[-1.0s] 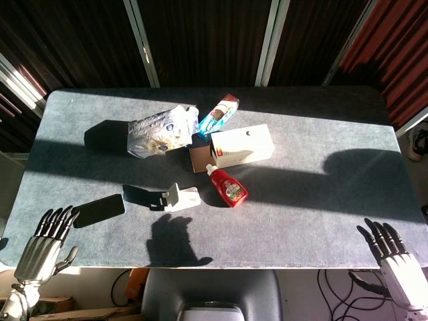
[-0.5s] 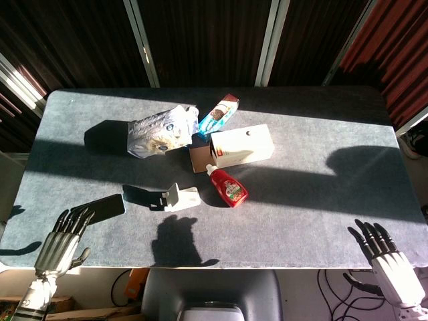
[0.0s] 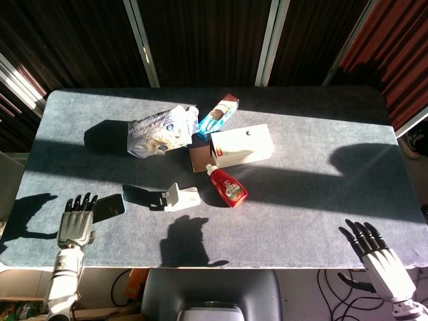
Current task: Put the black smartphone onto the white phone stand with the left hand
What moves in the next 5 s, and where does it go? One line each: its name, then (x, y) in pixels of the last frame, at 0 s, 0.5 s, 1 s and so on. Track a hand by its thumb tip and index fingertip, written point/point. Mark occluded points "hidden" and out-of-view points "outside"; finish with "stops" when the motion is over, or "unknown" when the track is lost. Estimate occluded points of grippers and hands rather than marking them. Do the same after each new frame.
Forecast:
black smartphone: (98, 211) (98, 211) (98, 210) (98, 209) (100, 206) (106, 200) (110, 192) (110, 181) (146, 190) (161, 187) (170, 186)
left hand: (94, 231)/(96, 195) (102, 221)/(105, 189) (100, 220)/(101, 190) (101, 219)/(102, 192) (103, 217)/(103, 191) (109, 212)/(106, 187) (114, 203)/(109, 181) (116, 193)/(110, 168) (151, 199)/(146, 176) (166, 200)/(160, 175) (175, 199)/(168, 175)

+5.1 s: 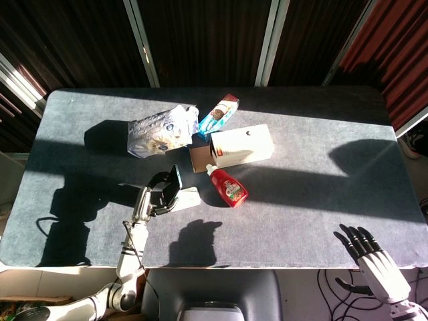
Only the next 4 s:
left hand: (177, 199)/(170, 175) (178, 197)/(171, 174) (178, 198)/(171, 176) (178, 200)/(173, 177) (178, 201)/(173, 179) (179, 202)/(172, 178) (180, 203)/(167, 171) (178, 204)/(164, 169) (161, 205)/(149, 165)

